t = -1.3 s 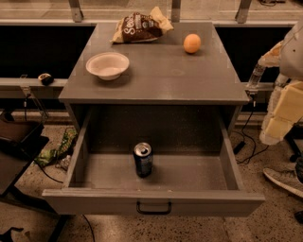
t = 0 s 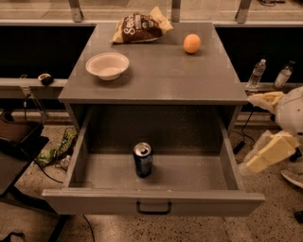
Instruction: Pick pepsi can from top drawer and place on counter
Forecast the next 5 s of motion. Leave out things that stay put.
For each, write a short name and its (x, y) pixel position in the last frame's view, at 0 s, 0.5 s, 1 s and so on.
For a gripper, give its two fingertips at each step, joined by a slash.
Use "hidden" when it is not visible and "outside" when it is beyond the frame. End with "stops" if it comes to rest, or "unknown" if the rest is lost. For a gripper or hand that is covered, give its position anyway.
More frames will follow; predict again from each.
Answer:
blue pepsi can: (143, 160) (143, 160) (143, 160) (143, 160) (143, 160) (143, 160) (143, 160) (143, 160) (143, 160) (143, 161) (149, 156)
robot gripper: (241, 170)/(249, 99) (213, 154)/(225, 88) (184, 137)/(201, 78) (161, 147)/(180, 90) (136, 152)/(157, 101) (124, 165)/(143, 115) (123, 173)/(142, 123) (127, 174)/(143, 129) (127, 167)/(138, 136) (128, 161)/(135, 141) (132, 156)/(140, 135)

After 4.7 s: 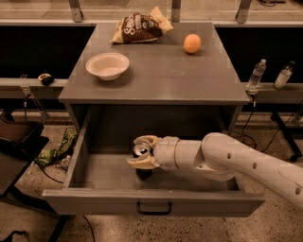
blue pepsi can: (143, 162) (165, 144) (214, 108) (232, 55) (212, 27) (192, 22) (190, 40) (189, 58) (186, 67) stops
robot gripper: (128, 161)/(135, 141) (148, 142)/(157, 121) (194, 102)/(206, 78) (213, 43)/(226, 23) (192, 12)/(204, 3) (172, 8)/(183, 1) (171, 28)/(183, 17) (172, 46)/(185, 35) (170, 56)/(185, 45) (170, 55)/(185, 45) (171, 54)/(194, 37)

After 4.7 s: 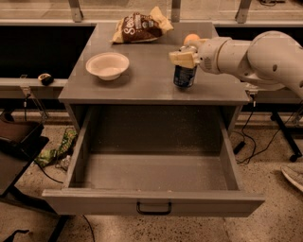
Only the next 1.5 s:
robot gripper: (170, 55)/(185, 44) (171, 53)/(198, 33) (172, 52)/(210, 22) (173, 51)/(219, 14)

